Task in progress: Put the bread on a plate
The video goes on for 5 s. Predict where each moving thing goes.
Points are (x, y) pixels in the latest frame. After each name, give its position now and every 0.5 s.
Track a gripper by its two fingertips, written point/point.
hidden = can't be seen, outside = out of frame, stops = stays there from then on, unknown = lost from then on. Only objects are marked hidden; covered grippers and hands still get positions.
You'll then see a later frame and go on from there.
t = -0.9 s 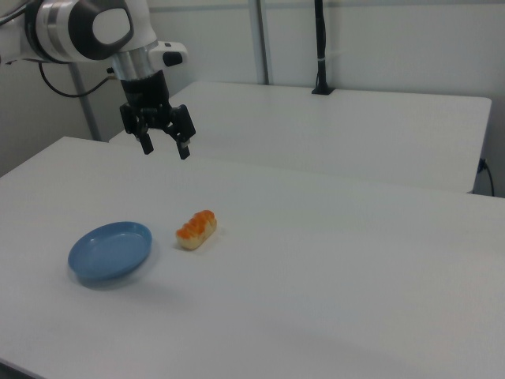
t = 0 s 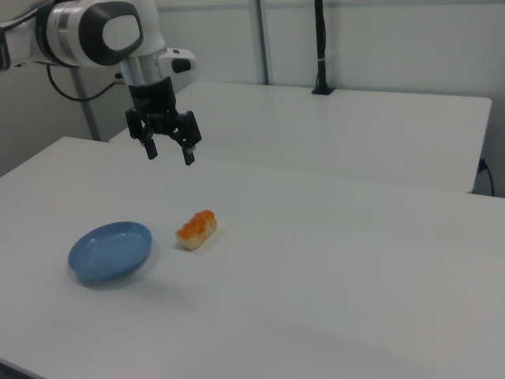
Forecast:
orange-topped bread roll: (196, 230) (196, 230) (196, 230) (196, 230) (196, 229) (198, 219) (184, 215) (142, 223) (120, 233) (114, 243) (114, 243)
gripper: (188, 162)/(155, 158) (202, 182)/(170, 175) (202, 213)/(173, 206) (204, 229)/(178, 225) (202, 236)/(185, 234) (199, 236)/(188, 235) (197, 207)/(187, 206) (141, 219)/(128, 218) (122, 238)/(106, 237) (126, 231)/(97, 229) (170, 186)/(141, 182)

